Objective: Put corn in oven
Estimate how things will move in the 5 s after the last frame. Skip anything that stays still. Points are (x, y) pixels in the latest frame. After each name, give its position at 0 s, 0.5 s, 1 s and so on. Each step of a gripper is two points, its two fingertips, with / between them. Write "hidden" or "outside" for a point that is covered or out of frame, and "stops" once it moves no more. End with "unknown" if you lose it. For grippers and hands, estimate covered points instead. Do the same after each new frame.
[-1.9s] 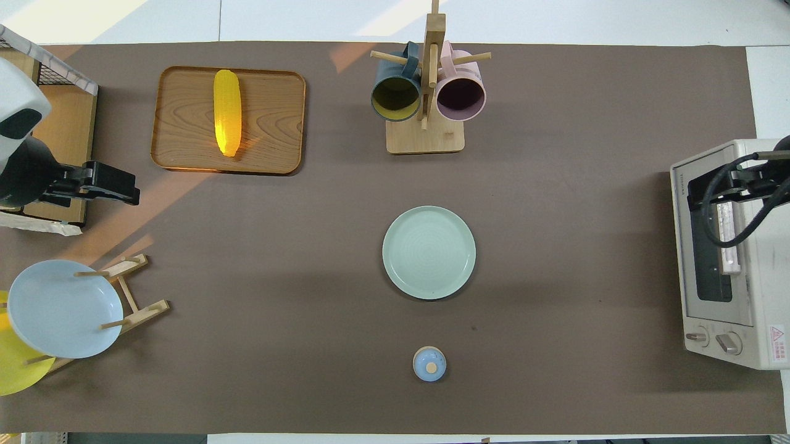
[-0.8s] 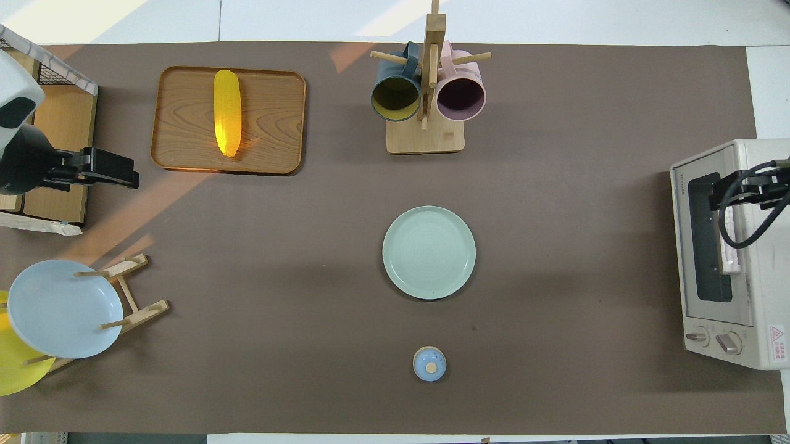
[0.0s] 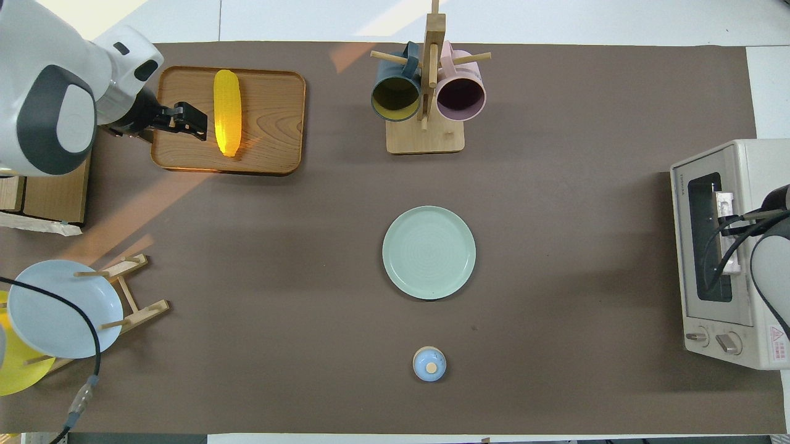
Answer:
yellow corn cob: (227, 112) (227, 112) (227, 112) (227, 112) (228, 105) (293, 163) (395, 231) (431, 255) (435, 256) (432, 253) (430, 252)
toaster oven door with glass window: (712, 234) (712, 234) (692, 236) (656, 239) (642, 242) stops
robot's left gripper: (199, 133)/(149, 136) (226, 102)/(183, 104) (241, 103)/(200, 104) (236, 104)/(212, 104) (239, 94)/(213, 96) (301, 147)/(272, 152) (416, 221)/(387, 226) (446, 243)/(420, 246) (444, 242)/(417, 245) (417, 218)/(371, 225) (257, 147)/(203, 154)
robot's right gripper: (732, 230)/(731, 230) (727, 232)/(727, 232) (701, 232)/(701, 232) (606, 237)/(606, 237) (592, 239)/(592, 239) (595, 235)/(586, 235) (635, 222)/(596, 220) (648, 224)/(600, 220) (641, 219)/(593, 216) (637, 219)/(590, 217) (576, 220)/(528, 219)

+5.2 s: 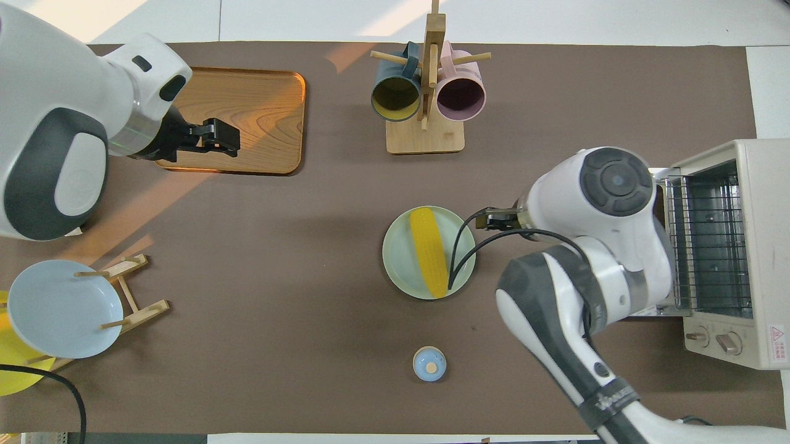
yellow corn cob: (430, 252) hidden (430, 252) (430, 252) (500, 246) (627, 236) (699, 238) hidden hidden hidden hidden
light green plate: (428, 252) (428, 252) (428, 252) (428, 252) (493, 247) (626, 235) (694, 237) hidden hidden hidden hidden
robot's left gripper: (226, 148)/(170, 153) (168, 187)/(102, 191) (169, 198)/(103, 201) (150, 196)/(84, 199) stops
robot's right gripper: (535, 226)/(486, 225) (426, 260)/(378, 257) (406, 266)/(369, 265) (397, 269)/(386, 269) (440, 249)/(439, 249) (587, 228)/(585, 228) (641, 234)/(640, 235) (660, 237)/(659, 238) (667, 236)/(653, 238) (663, 227)/(644, 230) (603, 225)/(603, 225)

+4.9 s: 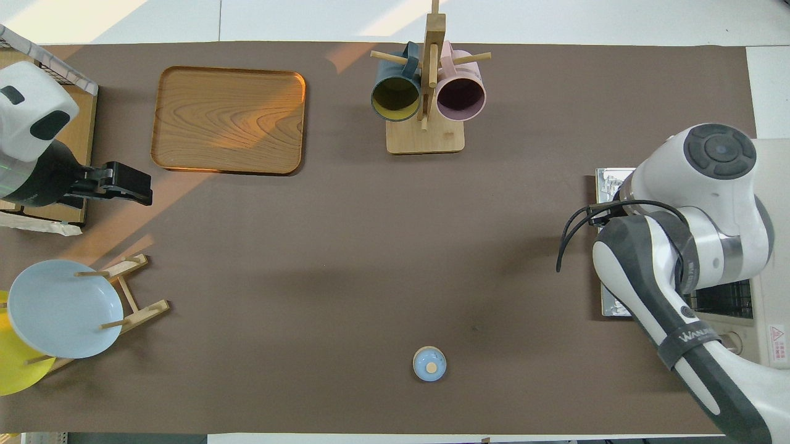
toaster oven door with glass window: (642, 242) (642, 242) (642, 242) (642, 242) (673, 237) (703, 235) (712, 234) stops
robot's right gripper: (608, 223)/(608, 223) (579, 235)/(579, 235) (590, 235)/(589, 235) (592, 237)/(592, 237) (627, 231)/(627, 231) (730, 232)/(729, 232) (744, 223)/(727, 226) (754, 217)/(694, 226) (760, 206)/(692, 216) (753, 206)/(685, 214) (754, 206)/(686, 214)

